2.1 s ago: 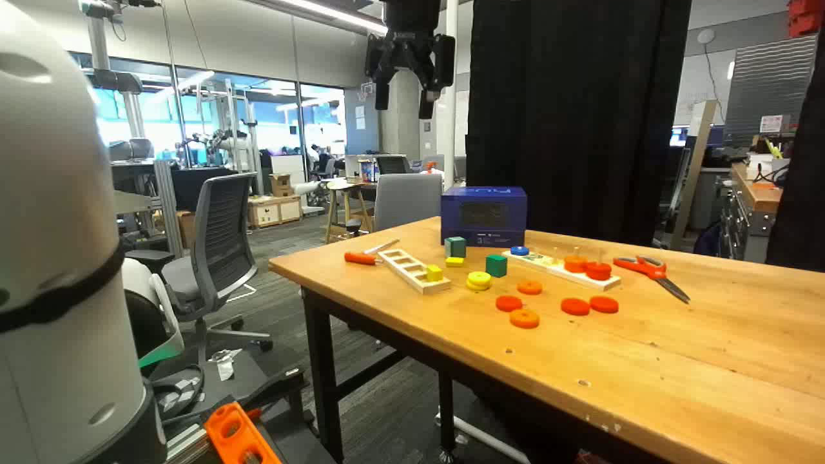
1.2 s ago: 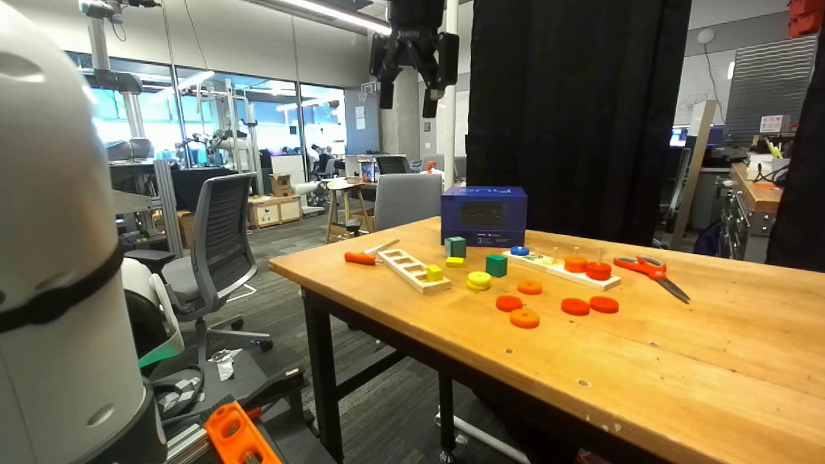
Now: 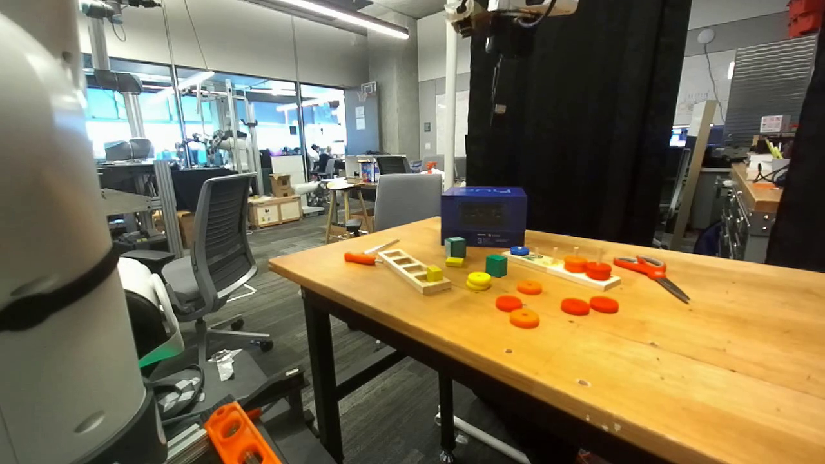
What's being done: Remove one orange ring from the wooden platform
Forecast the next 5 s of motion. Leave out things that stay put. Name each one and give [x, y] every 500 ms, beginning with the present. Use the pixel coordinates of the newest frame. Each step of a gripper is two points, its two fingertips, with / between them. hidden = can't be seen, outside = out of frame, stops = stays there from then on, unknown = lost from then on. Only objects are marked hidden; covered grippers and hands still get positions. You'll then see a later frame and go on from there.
gripper: [498, 126]/[497, 121] [510, 156]/[525, 152] [497, 184]/[528, 183] [498, 211]/[539, 211] [530, 234]/[577, 233] [562, 230]/[607, 222] [561, 231]/[600, 223] [551, 234]/[586, 227] [556, 246]/[589, 241] [556, 254]/[587, 248] [554, 258]/[584, 253]

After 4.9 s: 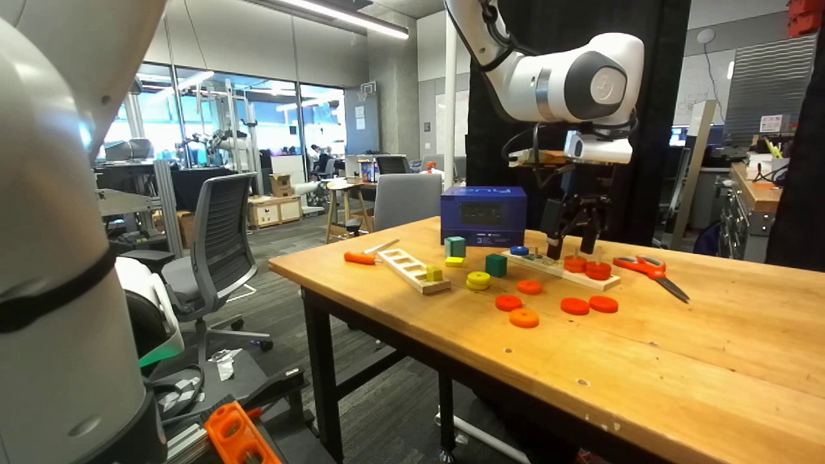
orange ring: [575, 262] [573, 262] [573, 261] [574, 237] [568, 242] [567, 278] [600, 335] [631, 349] [638, 347] [634, 356] [634, 356]
gripper: [554, 258]/[585, 252] [558, 264]/[576, 260] [562, 263]/[575, 260] [565, 240]/[579, 237] [555, 224]/[571, 222] [546, 278]/[569, 276] [579, 338]/[609, 336] [608, 350]/[638, 346] [611, 342]/[649, 337] [601, 327]/[663, 315] [586, 245]/[629, 224]

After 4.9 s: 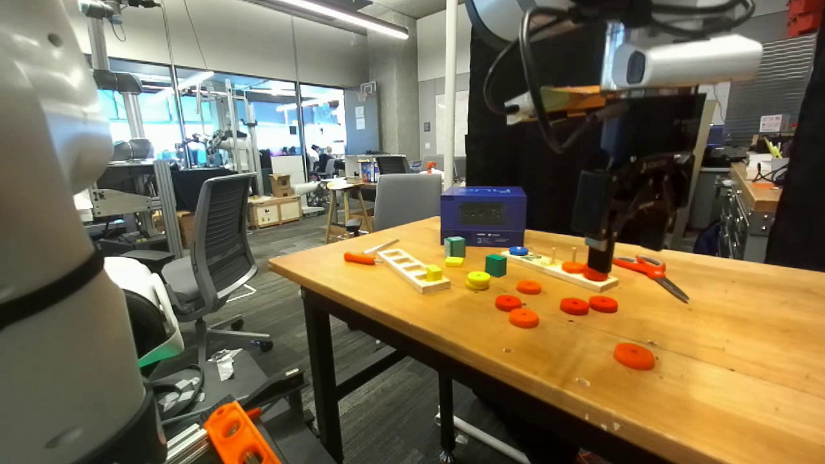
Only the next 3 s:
gripper: [600, 272]/[648, 252] [550, 174]/[578, 159] [517, 89]/[515, 104] [455, 43]/[425, 82] [386, 5]/[339, 49] outside/[294, 31] [384, 3]/[310, 32]

